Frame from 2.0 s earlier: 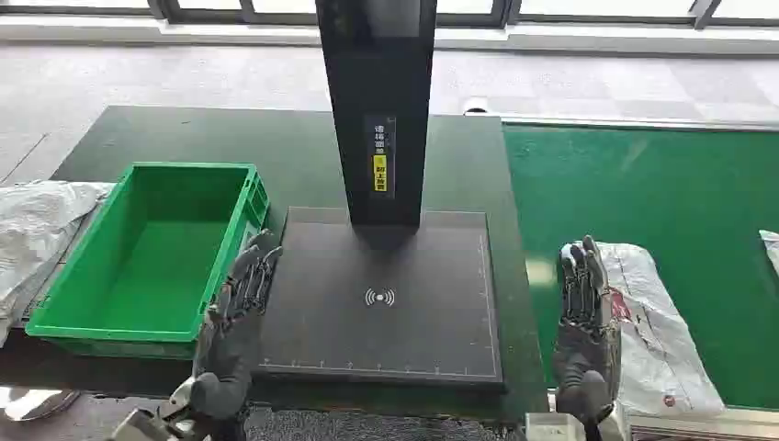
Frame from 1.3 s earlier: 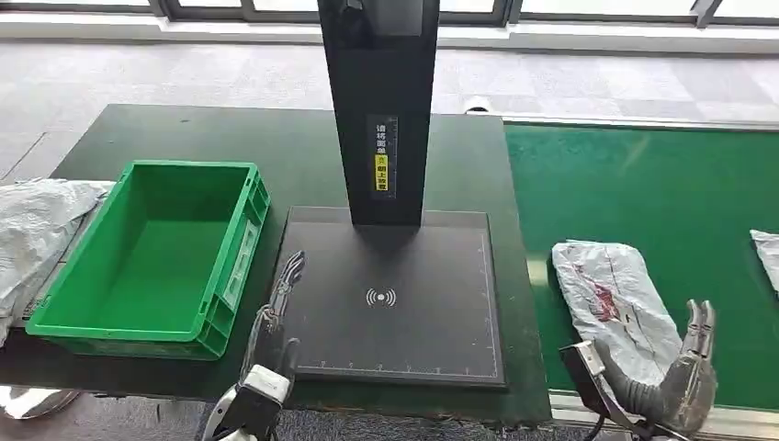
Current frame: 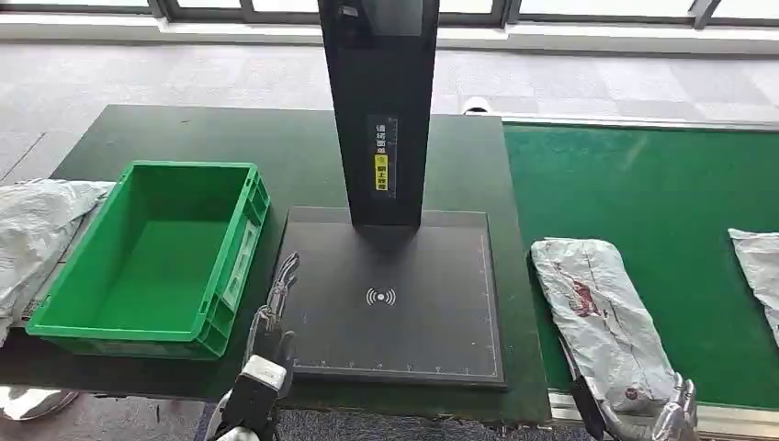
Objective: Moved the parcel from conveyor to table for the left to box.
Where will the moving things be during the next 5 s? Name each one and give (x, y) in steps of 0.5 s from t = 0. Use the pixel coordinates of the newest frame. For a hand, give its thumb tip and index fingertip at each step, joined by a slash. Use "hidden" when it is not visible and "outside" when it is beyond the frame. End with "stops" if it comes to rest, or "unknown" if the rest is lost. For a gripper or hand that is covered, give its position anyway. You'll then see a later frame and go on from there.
grey plastic parcel with red print: (602, 320) (593, 317) (588, 317) (576, 313) (580, 296) (599, 245) (627, 236) (499, 247) (437, 280) (431, 304) (435, 313)
grey plastic parcel with red print: (758, 278) (755, 286) (752, 291) (747, 295) (744, 298) (741, 301) (737, 302) (733, 303) (730, 303) (725, 303) (720, 303)
left robot hand: (290, 333)/(297, 255) (271, 331)/(270, 256) (267, 330)/(262, 255) (252, 329)/(241, 258) (246, 344)/(228, 277) (256, 350)/(247, 291) (264, 346)/(260, 289) (297, 330)/(294, 271) (285, 333)/(266, 242) (247, 352)/(183, 223) (232, 363)/(143, 219)
right robot hand: (596, 391)/(678, 374) (585, 373)/(661, 342) (558, 336)/(595, 331) (541, 324)/(557, 321) (546, 294)/(559, 282) (627, 290)/(642, 278) (662, 298)/(681, 287) (517, 290)/(536, 279) (429, 305)/(445, 292) (414, 325)/(425, 311) (419, 336)/(427, 322)

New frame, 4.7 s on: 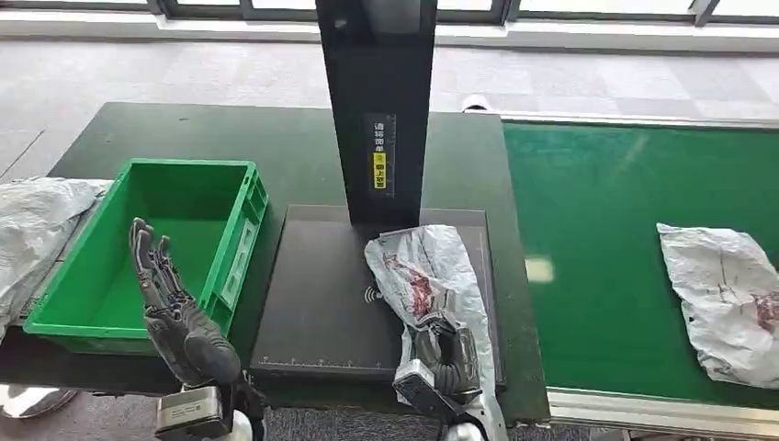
grey plastic parcel with red print: (436, 311) (435, 314) (432, 314) (416, 306) (382, 300) (372, 306) (369, 311) (372, 311) (375, 311) stops
grey plastic parcel with red print: (723, 303) (718, 303) (712, 303) (705, 303) (697, 303) (689, 303) (680, 302) (672, 302) (663, 301) (654, 301) (645, 300)
left robot hand: (229, 363)/(139, 219) (233, 364)/(146, 219) (237, 363)/(152, 218) (242, 361)/(161, 220) (248, 358)/(174, 220) (249, 355)/(179, 221) (271, 351)/(210, 230) (326, 352)/(282, 251) (382, 353)/(354, 271) (417, 364)/(400, 294) (412, 355)/(403, 306)
right robot hand: (421, 333)/(428, 318) (417, 339)/(425, 325) (414, 337)/(422, 323) (401, 322)/(410, 306) (361, 313)/(372, 279) (352, 326)/(374, 256) (366, 347)/(411, 243) (386, 373)/(444, 243) (407, 399)/(477, 243) (419, 414)/(495, 243) (421, 415)/(493, 238)

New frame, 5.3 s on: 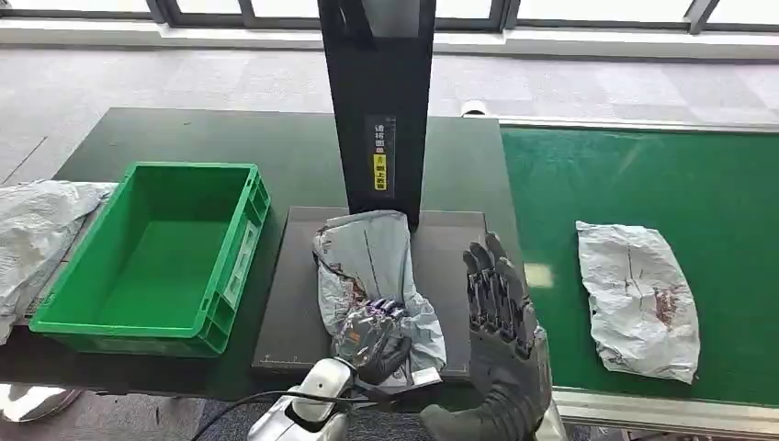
grey plastic parcel with red print: (375, 301) (372, 310) (371, 308) (335, 280) (231, 264) (198, 244) (207, 223) (224, 240) stops
grey plastic parcel with red print: (639, 300) (630, 300) (623, 300) (616, 298) (608, 297) (599, 297) (592, 297) (583, 296) (576, 296) stops
green plastic crate: (150, 257) (150, 257) (150, 257) (150, 257) (150, 257) (150, 255) (156, 241) stops
left robot hand: (408, 341)/(404, 311) (412, 334)/(402, 315) (412, 309)/(401, 298) (352, 279)/(341, 267) (236, 251)/(218, 245) (191, 217)/(173, 210) (195, 201)/(178, 192) (174, 203)/(119, 177) (177, 215)/(125, 182) (192, 257)/(163, 202) (210, 307)/(208, 226)
right robot hand: (424, 415)/(492, 234) (444, 407)/(538, 227) (443, 397)/(547, 220) (423, 368)/(514, 209) (405, 370)/(476, 214) (414, 372)/(480, 223) (410, 375)/(478, 225) (407, 391)/(473, 242) (406, 393)/(472, 244) (461, 386)/(533, 272) (532, 377)/(608, 306)

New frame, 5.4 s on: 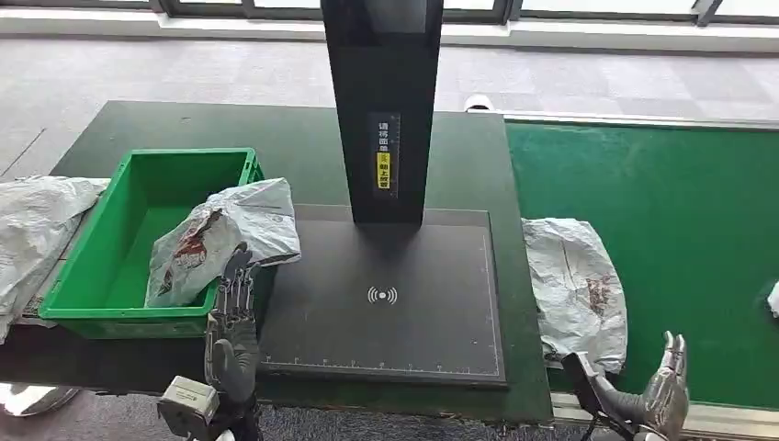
grey plastic parcel with red print: (572, 294) (572, 294) (571, 293) (570, 292) (564, 291) (577, 292) (607, 268) (504, 284) (402, 299) (364, 309) (358, 312)
large bulging grey parcel: (774, 300) (772, 298) (768, 298) (764, 298) (760, 300) (757, 302) (753, 303) (750, 306) (747, 308) (743, 311) (739, 314)
left robot hand: (224, 347)/(245, 245) (231, 347)/(252, 246) (229, 346)/(248, 247) (228, 345)/(245, 247) (225, 342)/(242, 249) (207, 345)/(223, 249) (207, 347)/(220, 251) (220, 345)/(232, 252) (232, 343)/(244, 252) (243, 339)/(255, 251) (259, 336)/(267, 252)
right robot hand: (588, 369)/(668, 333) (568, 361)/(645, 337) (560, 358)/(630, 326) (551, 355)/(615, 316) (562, 357)/(595, 334) (572, 347)/(601, 324) (617, 369)/(671, 335) (524, 369)/(559, 330) (430, 369)/(448, 325) (392, 372)/(395, 324) (387, 373)/(397, 313)

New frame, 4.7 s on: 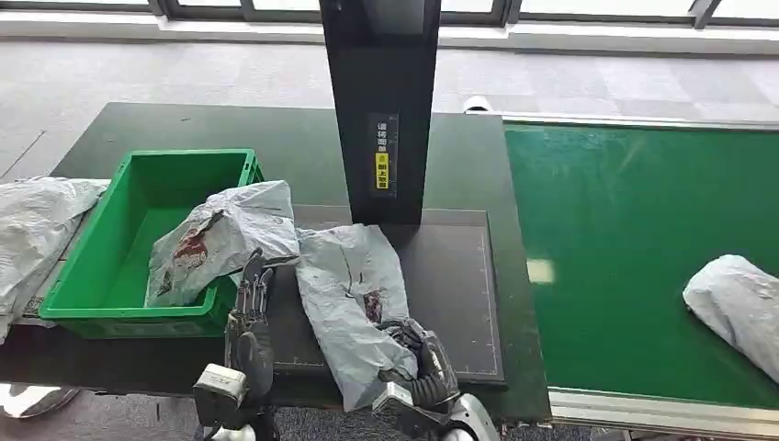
grey plastic parcel with red print: (355, 313) (359, 311) (363, 309) (370, 308) (376, 317) (376, 314) (378, 313) (381, 312) (380, 299) (368, 258) (323, 236)
large bulging grey parcel: (741, 313) (738, 315) (735, 318) (730, 320) (727, 323) (723, 325) (718, 327) (712, 327) (708, 327) (704, 328) (697, 329)
left robot hand: (247, 337)/(259, 250) (267, 335)/(273, 253) (287, 332)/(286, 256) (383, 348)/(359, 278) (385, 347)/(362, 275) (404, 376)/(397, 289) (415, 389)/(421, 328) (409, 383)/(418, 340) (397, 362)/(404, 319) (371, 342)/(379, 298) (321, 318)/(322, 274)
right robot hand: (382, 374)/(380, 324) (390, 372)/(409, 306) (398, 371)/(437, 287) (411, 364)/(458, 279) (427, 375)/(484, 275) (428, 389)/(491, 277) (432, 391)/(498, 264) (431, 378)/(497, 248) (430, 366)/(502, 237) (435, 356)/(517, 231) (447, 362)/(534, 237)

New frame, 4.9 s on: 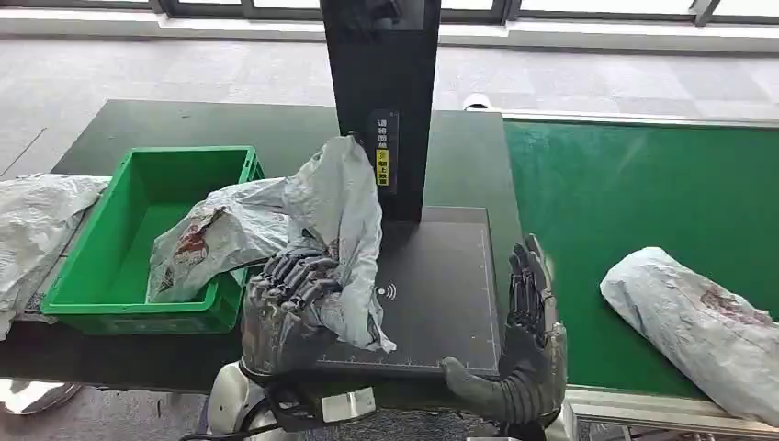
grey plastic parcel with red print: (337, 244) (264, 204) (191, 164) (137, 186) (195, 199) (198, 201) stops
large bulging grey parcel: (699, 329) (693, 330) (686, 330) (679, 330) (671, 329) (663, 329) (655, 330) (646, 330) (637, 330) (631, 330) (629, 329)
left robot hand: (335, 331)/(340, 286) (265, 263)/(254, 225) (195, 195)/(168, 163) (179, 181)/(128, 170) (229, 208)/(173, 159) (223, 212)/(172, 163) (202, 257)/(173, 199) (207, 307)/(190, 234) (191, 327)/(195, 249) (178, 328)/(192, 252) (178, 328)/(192, 253)
right robot hand: (444, 362)/(531, 236) (457, 364)/(549, 241) (470, 367)/(567, 245) (460, 361)/(549, 236) (454, 362)/(539, 236) (460, 358)/(548, 239) (492, 336)/(590, 252) (523, 326)/(615, 271) (547, 328)/(631, 286) (600, 346)/(695, 314) (635, 358)/(730, 331)

